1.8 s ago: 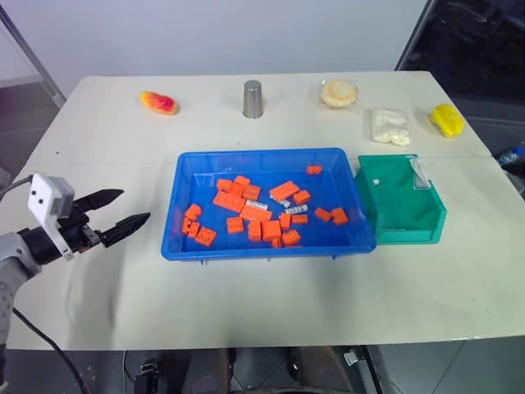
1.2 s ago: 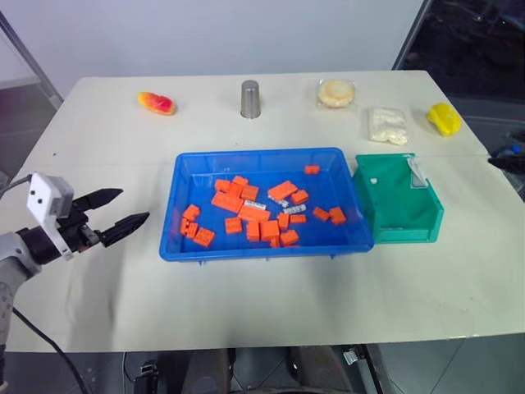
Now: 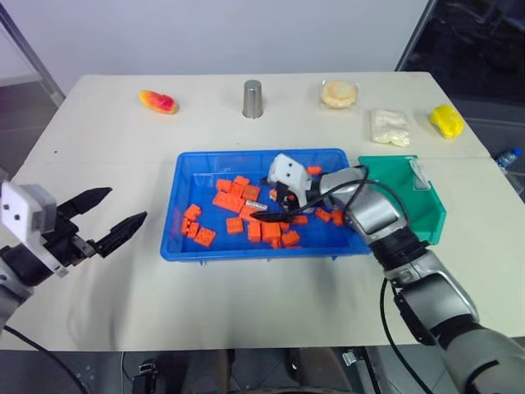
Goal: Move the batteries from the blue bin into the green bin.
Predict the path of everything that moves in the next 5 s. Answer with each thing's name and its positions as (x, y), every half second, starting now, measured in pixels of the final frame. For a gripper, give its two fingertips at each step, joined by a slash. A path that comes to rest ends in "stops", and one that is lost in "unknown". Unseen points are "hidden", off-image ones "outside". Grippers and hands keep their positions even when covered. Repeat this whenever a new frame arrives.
white battery: (256, 205) (256, 204) (256, 201) (256, 199) (257, 196) (264, 185) (285, 140) (395, 156) (387, 199) (397, 198) hidden
long orange brick: (228, 202) (228, 202) (226, 202) (218, 202) (215, 202) (211, 201) (208, 200) (210, 200) stops
long orange brick: (255, 214) (255, 213) (253, 211) (246, 209) (244, 209) (238, 211) (234, 213) (235, 213) (238, 213) (235, 213) (240, 213)
square orange brick: (235, 225) (235, 225) (235, 225) (235, 225) (233, 227) (228, 236) (223, 244) (223, 244) (223, 244) (223, 244) (228, 243)
long orange brick: (283, 191) (285, 191) (286, 190) (286, 190) (286, 189) (287, 188) (287, 186) (290, 186) (292, 186) (290, 186) (295, 186)
left gripper: (112, 189)/(148, 212) (110, 188)/(147, 210) (109, 187)/(146, 208) (109, 187)/(147, 207) (113, 185)/(150, 206) (117, 183)/(155, 205) (126, 172)/(162, 199) (184, 161)/(207, 195) (189, 160)/(209, 192) (185, 165)/(206, 197) (183, 174)/(207, 207)
right gripper: (249, 215)/(260, 181) (255, 207)/(268, 178) (256, 203)/(270, 178) (252, 204)/(265, 177) (262, 206)/(270, 180) (266, 192)/(271, 176) (284, 145)/(287, 138) (396, 162)/(402, 154) (407, 188)/(420, 169) (363, 153)/(389, 122) (275, 193)/(295, 175)

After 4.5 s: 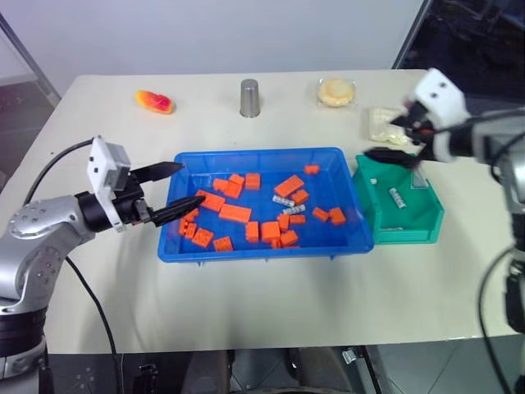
white battery: (284, 201) (288, 201) (286, 201) (284, 202) (280, 207) (324, 197) (368, 187) (393, 198) (398, 206) hidden hidden
white battery: (295, 209) (299, 210) hidden hidden (315, 233) stops
left gripper: (185, 165)/(206, 197) (183, 174)/(207, 207) (182, 176)/(207, 207) (181, 176)/(208, 206) (180, 176)/(208, 204) (191, 169)/(214, 201) (202, 162)/(221, 197) (207, 162)/(225, 198) (202, 169)/(219, 203) (201, 176)/(220, 212) (200, 177)/(220, 212)
right gripper: (363, 153)/(389, 122) (275, 193)/(295, 175) (273, 203)/(291, 184) (271, 209)/(285, 192) (275, 210)/(279, 202) (319, 200)/(325, 192) (363, 190)/(370, 182) (386, 194)/(406, 175) (341, 197)/(358, 169) (312, 230)/(321, 199) (304, 237)/(313, 208)

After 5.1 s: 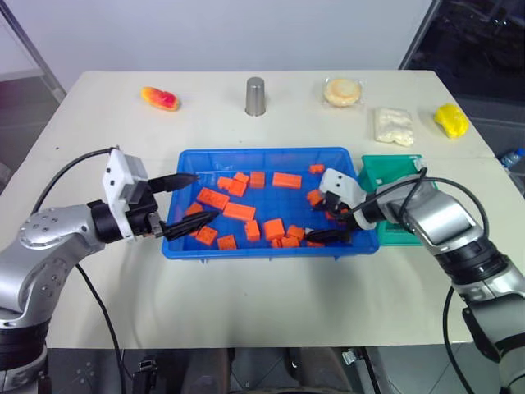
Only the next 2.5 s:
white battery: hidden hidden hidden (410, 202) (404, 199) (400, 198)
white battery: (317, 234) (326, 231) (326, 230) (334, 149) (409, 163) (383, 203)
left gripper: (199, 176)/(220, 212) (199, 175)/(220, 210) (199, 173)/(221, 207) (200, 165)/(220, 201) (212, 165)/(229, 202) (211, 168)/(227, 204)
right gripper: (303, 237)/(313, 208) (317, 239)/(322, 208) (319, 233)/(321, 224) (330, 154)/(334, 145) (403, 167)/(409, 158) (394, 186)/(418, 157)

